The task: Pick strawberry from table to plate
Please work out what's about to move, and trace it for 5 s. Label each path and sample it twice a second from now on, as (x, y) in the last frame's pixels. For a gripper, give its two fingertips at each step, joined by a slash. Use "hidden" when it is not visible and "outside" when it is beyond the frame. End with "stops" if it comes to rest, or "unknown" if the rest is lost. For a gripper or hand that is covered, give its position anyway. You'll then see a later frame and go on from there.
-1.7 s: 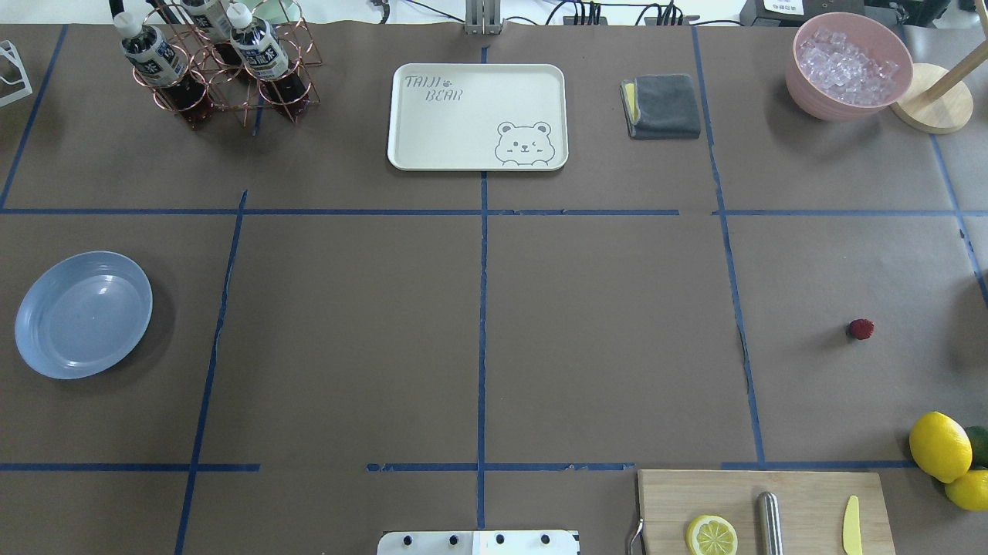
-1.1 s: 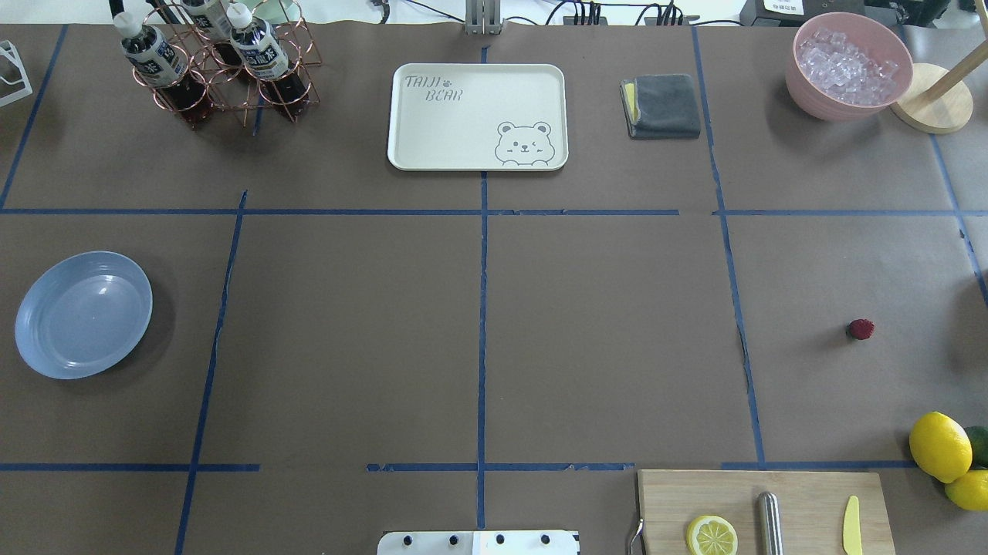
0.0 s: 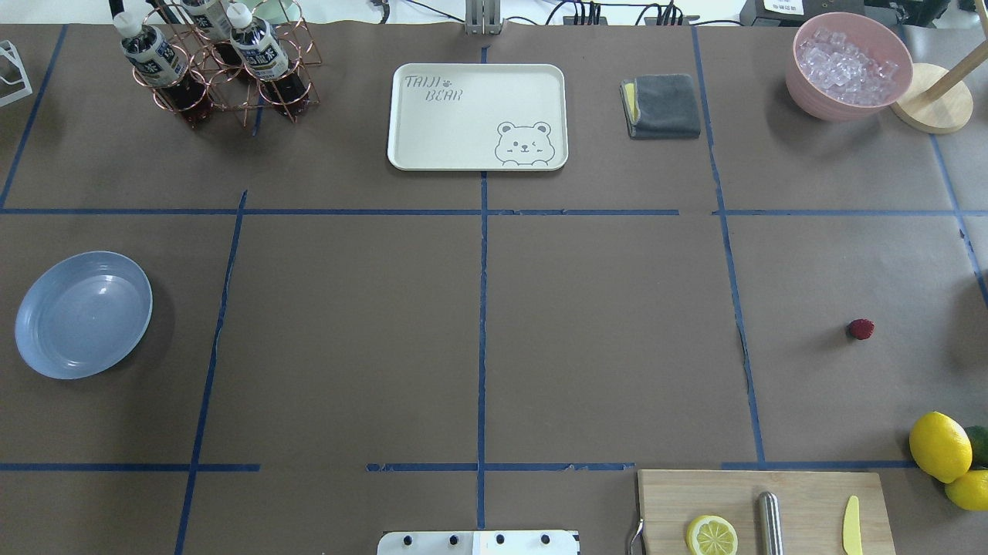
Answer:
blue plate: (83, 315) (83, 315) (83, 315) (83, 315) (88, 312) (103, 306) (164, 302) (297, 302) (431, 302) (461, 307) (476, 312)
robot's left gripper: outside outside/(36, 278) (7, 268)/(52, 283) (17, 274)/(58, 289) (25, 280)/(62, 293) (48, 289)/(59, 293) (87, 281)/(90, 281) (179, 267)/(182, 266) (359, 300)/(362, 299) (428, 316)/(432, 316) (427, 322)/(430, 321)
robot's right gripper: outside outside outside outside outside outside outside outside (986, 245)/outside stops

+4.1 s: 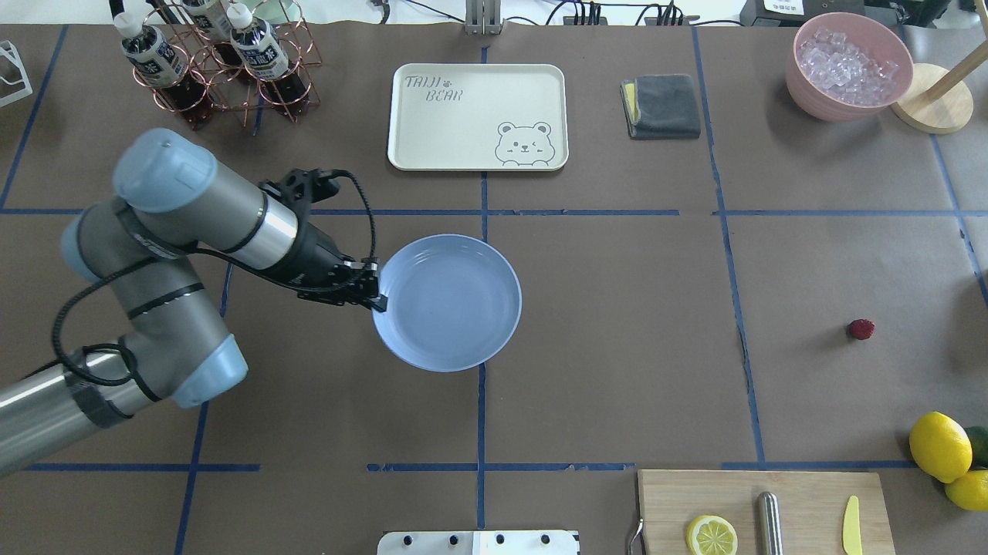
blue plate: (448, 302) (463, 308) (478, 313) (486, 318) stops
robot's left gripper: (376, 304)/(379, 304) (430, 317)/(433, 317) (426, 322)/(429, 321) (424, 324)/(427, 323) (420, 326)/(433, 323) (412, 315)/(445, 308) (413, 300)/(448, 293) (411, 291)/(446, 283) stops
robot's right gripper: (986, 245)/outside (983, 246)/outside (979, 249)/outside (968, 251)/outside (953, 249)/outside (932, 248)/(972, 243) (864, 283)/(913, 278) (840, 312)/(891, 310) (832, 330)/(882, 327) (827, 331)/(872, 328) (832, 331)/(863, 329)

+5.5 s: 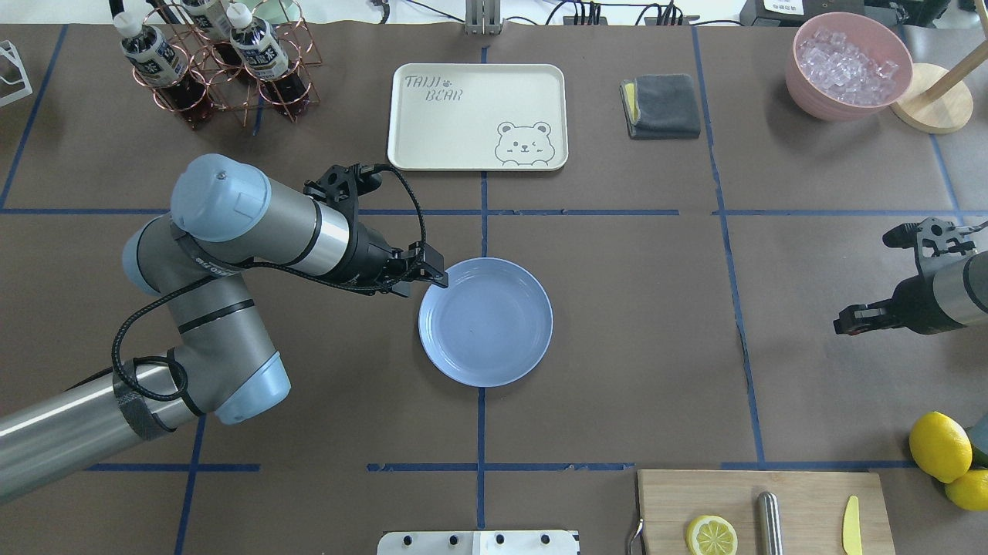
red strawberry: (851, 324) (758, 307) (602, 315) hidden hidden hidden hidden hidden hidden (491, 321) (491, 321)
robot's left gripper: (409, 290)/(444, 282) (379, 284)/(414, 277) (342, 276)/(376, 272) (297, 278)/(331, 278) stops
robot's right gripper: (822, 324)/(841, 322) (736, 301)/(754, 304) (579, 314)/(599, 320) (478, 328)/(498, 336) (470, 322)/(489, 330) (469, 321)/(488, 329) (471, 320)/(490, 328) (473, 320)/(492, 328) (463, 314)/(502, 330) (461, 292)/(515, 317) (572, 273)/(631, 296)

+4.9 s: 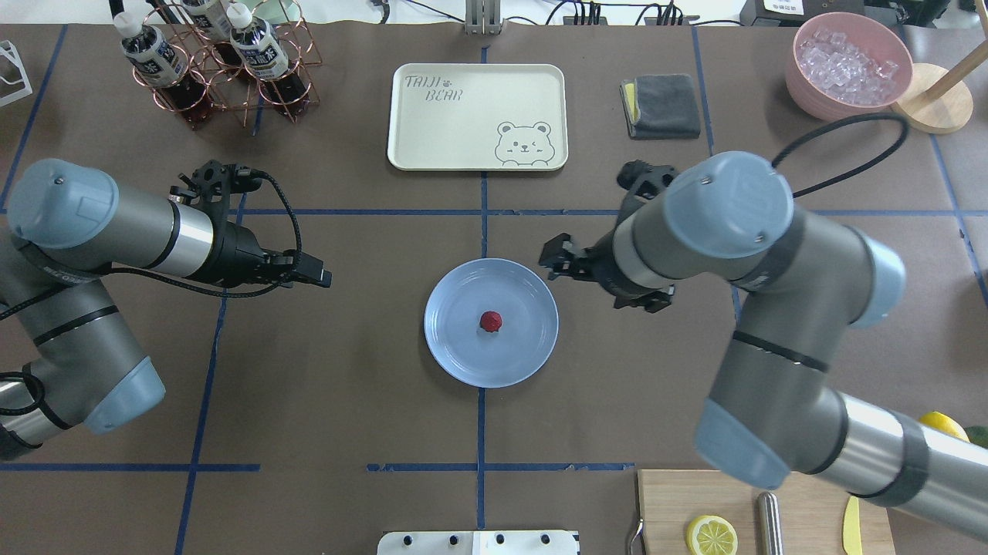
robot's left gripper: (294, 280)/(328, 280) (256, 271)/(290, 275) (101, 242)/(133, 256) outside outside outside outside outside outside outside outside
robot's right gripper: (544, 275)/(603, 300) (697, 259)/(759, 269) (868, 243)/(931, 242) outside outside stops

